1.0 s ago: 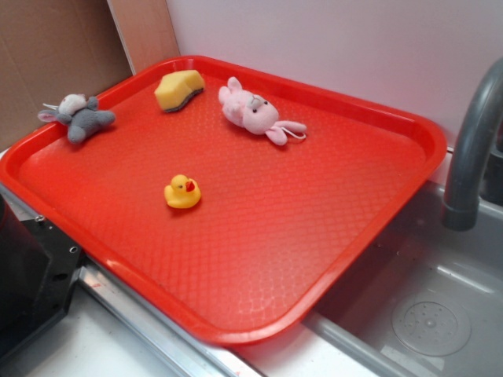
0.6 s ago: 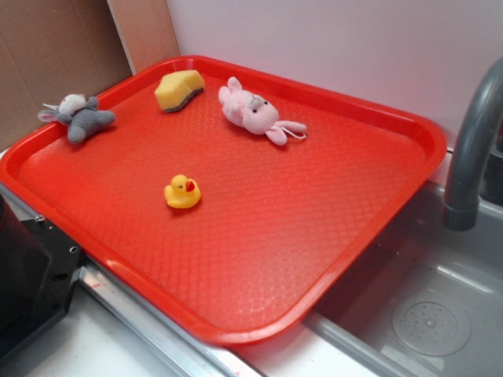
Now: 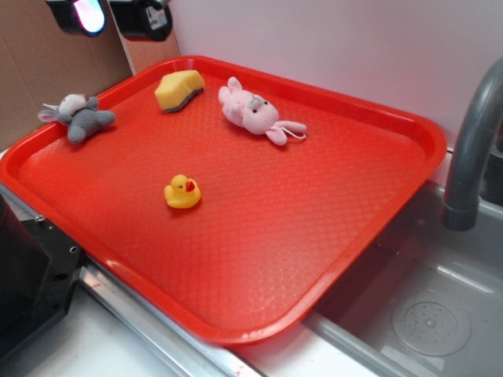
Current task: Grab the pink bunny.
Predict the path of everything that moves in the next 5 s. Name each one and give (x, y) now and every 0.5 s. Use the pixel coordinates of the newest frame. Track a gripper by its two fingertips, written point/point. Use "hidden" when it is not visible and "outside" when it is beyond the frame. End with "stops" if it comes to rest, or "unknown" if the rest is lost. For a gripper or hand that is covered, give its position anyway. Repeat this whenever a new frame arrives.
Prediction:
robot's right gripper: (105, 37)/(157, 39) (107, 37)/(159, 39) (204, 63)/(264, 57) (251, 88)/(307, 79) (205, 123)/(264, 112) (191, 144)/(250, 133) (90, 141)/(161, 121) (71, 147)/(143, 127) (103, 109)/(173, 89) (187, 95)/(245, 75) (228, 112)/(283, 93)

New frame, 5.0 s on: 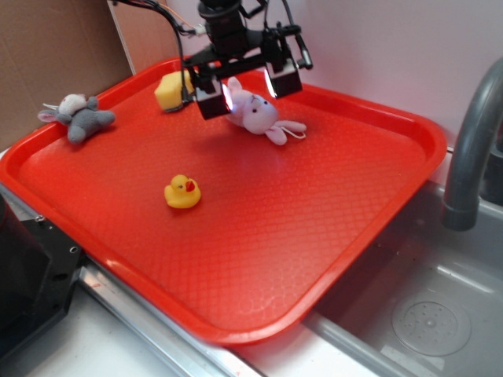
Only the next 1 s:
pink plush bunny: (256, 113) (240, 115) (152, 85)
robot's right gripper: (228, 112)/(283, 93) (253, 133)/(297, 118) (151, 105)/(188, 100)

